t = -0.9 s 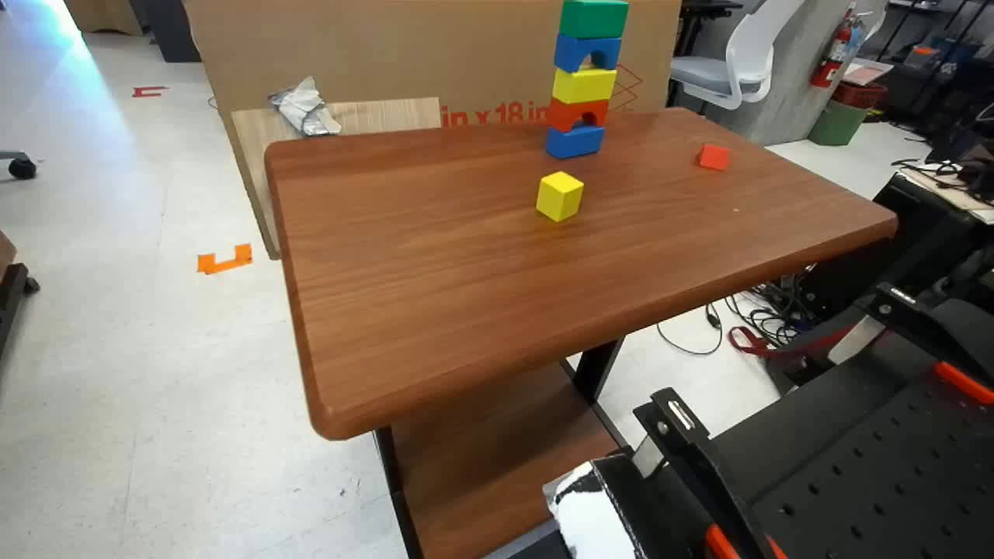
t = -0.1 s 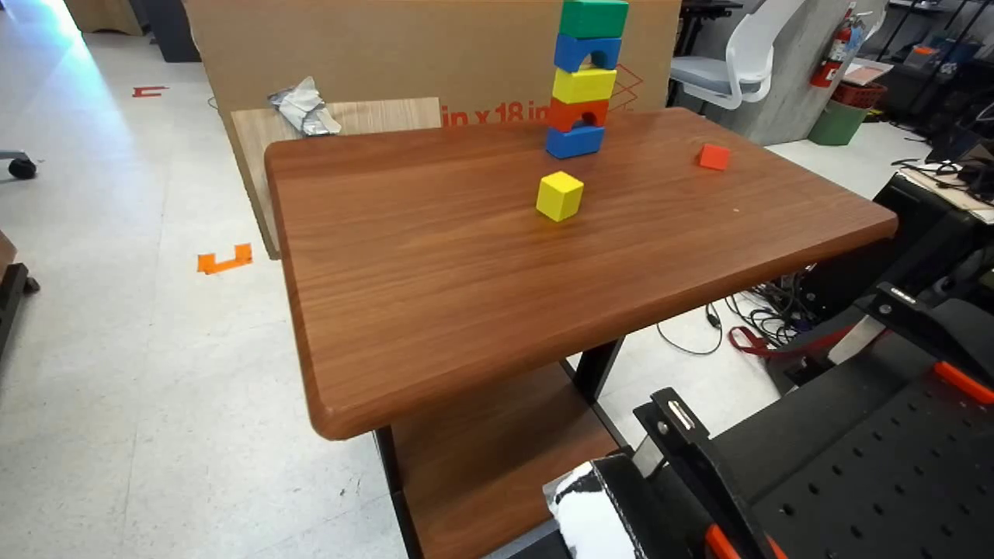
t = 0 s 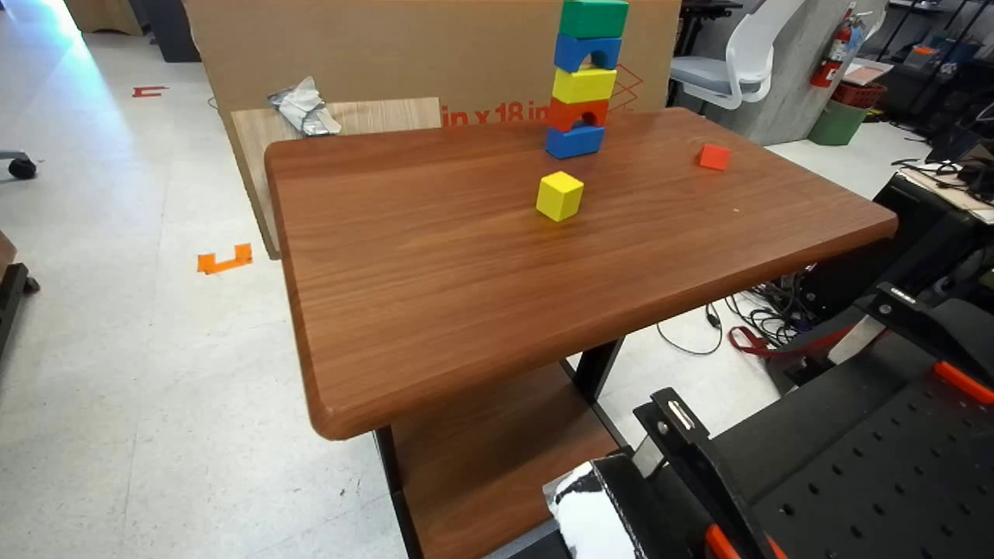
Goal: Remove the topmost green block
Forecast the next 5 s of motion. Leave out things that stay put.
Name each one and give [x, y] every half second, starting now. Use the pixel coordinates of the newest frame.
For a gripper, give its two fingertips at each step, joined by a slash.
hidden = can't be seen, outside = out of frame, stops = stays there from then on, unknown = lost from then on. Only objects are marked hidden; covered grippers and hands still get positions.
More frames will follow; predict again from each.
green rectangular block: [593, 17] [593, 17] [593, 17] [593, 17] [593, 17] [593, 17] [593, 17] [594, 17] [599, 14] [574, 14] [545, 14]
black robot gripper: outside outside outside outside outside outside outside [563, 5]/[640, 5] [576, 16]/[637, 10] [552, 17]/[614, 9] [522, 17]/[587, 8]

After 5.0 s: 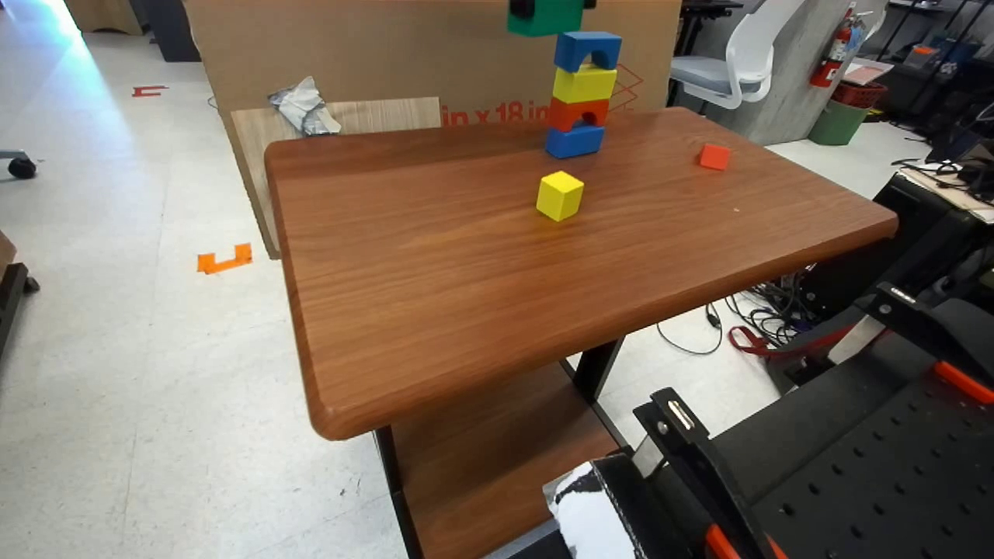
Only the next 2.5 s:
green rectangular block: [545, 14] [528, 90] [511, 134] [499, 150] [500, 160] [502, 168]
black robot gripper: [522, 17]/[587, 8] [505, 100]/[565, 84] [489, 147]/[544, 125] [477, 161]/[532, 138] [463, 160]/[529, 135] [452, 158]/[527, 132]

